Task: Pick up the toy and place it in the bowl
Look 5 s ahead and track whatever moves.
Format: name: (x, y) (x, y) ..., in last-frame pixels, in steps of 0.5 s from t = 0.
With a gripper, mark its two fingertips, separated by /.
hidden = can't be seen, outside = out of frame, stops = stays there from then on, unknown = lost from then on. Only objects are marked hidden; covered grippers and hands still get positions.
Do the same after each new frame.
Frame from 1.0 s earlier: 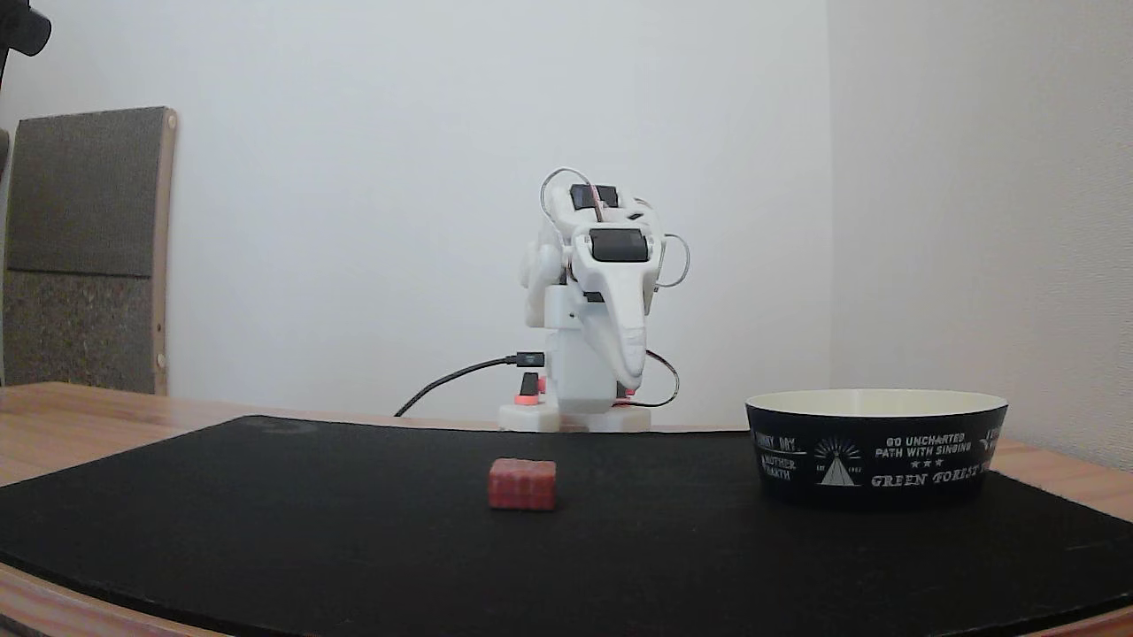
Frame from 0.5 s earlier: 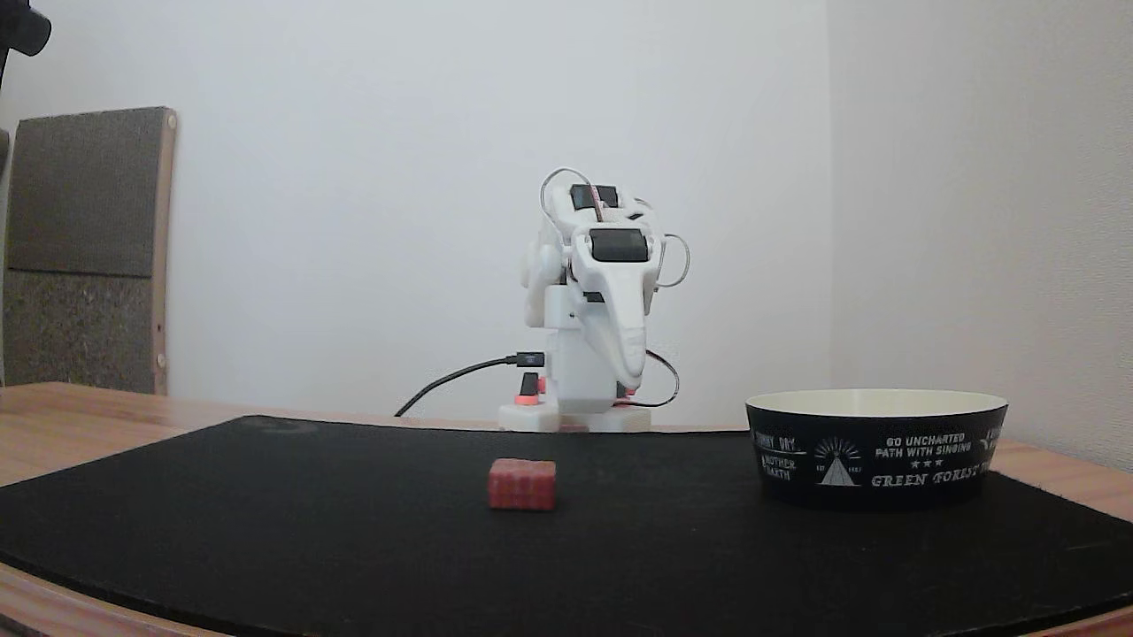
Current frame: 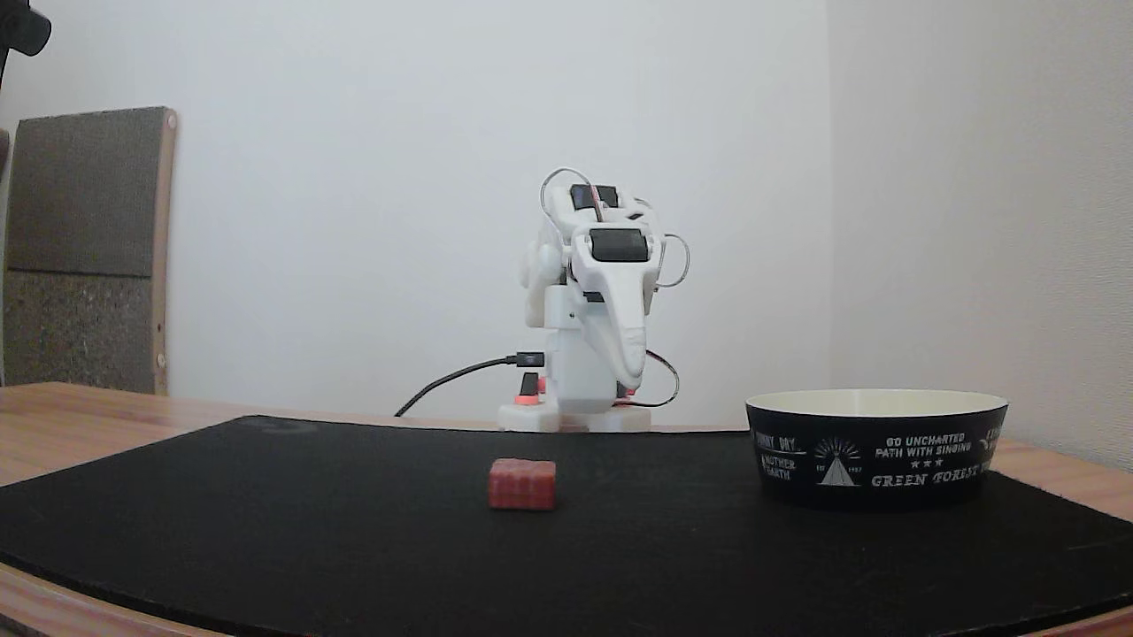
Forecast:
red toy block: (522, 485) (522, 485) (522, 485) (522, 485) (522, 485) (522, 485) (557, 471) (733, 392) (839, 345) hidden hidden
white robot gripper: (635, 377)/(632, 387) (605, 319)/(606, 352) (575, 262)/(580, 317) (533, 260)/(545, 316) (471, 454)/(493, 440) (509, 519)/(519, 496) (553, 496)/(551, 482) (752, 408)/(710, 405) (860, 304)/(797, 327) (755, 287)/(718, 322) (615, 375)/(613, 387)

